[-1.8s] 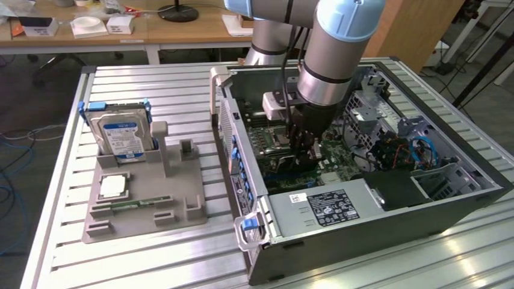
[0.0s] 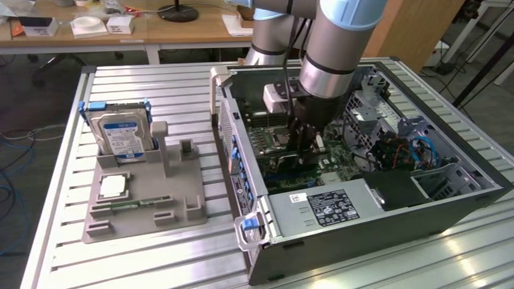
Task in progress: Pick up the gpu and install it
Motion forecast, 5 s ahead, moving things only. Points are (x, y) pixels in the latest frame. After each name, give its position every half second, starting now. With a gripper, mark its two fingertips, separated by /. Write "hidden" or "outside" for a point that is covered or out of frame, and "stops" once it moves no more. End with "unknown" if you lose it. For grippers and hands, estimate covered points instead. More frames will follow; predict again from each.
gripper: (291, 153)/(298, 168) (294, 148)/(299, 159) (296, 150)/(298, 154) (297, 152)/(297, 152) (297, 152)/(297, 152) (297, 152)/(297, 152) (297, 152)/(297, 152) (295, 154)/(295, 154) (293, 157)/(293, 157) stops

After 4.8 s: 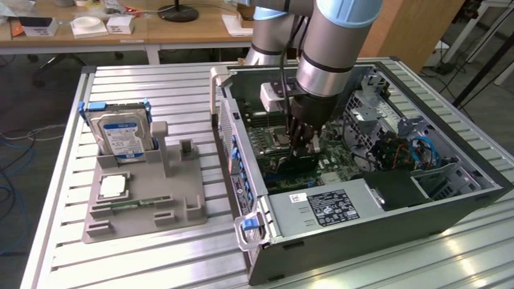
gripper: (292, 159)/(292, 159) (292, 155)/(293, 155) (283, 154)/(283, 154) (274, 152)/(274, 153) (266, 151)/(267, 151) (260, 151)/(261, 152) (256, 152)/(256, 152) stops

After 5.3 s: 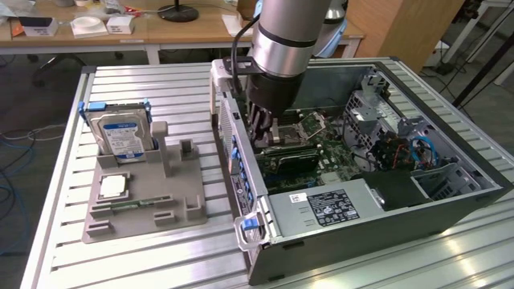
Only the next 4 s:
gripper: (254, 152)/(254, 153) (254, 152)/(254, 153) (254, 151)/(254, 151) (253, 151)/(253, 152) (253, 152)/(253, 152) (253, 154)/(253, 154) (253, 154)/(253, 154) (259, 152)/(259, 152) (266, 150)/(266, 150)

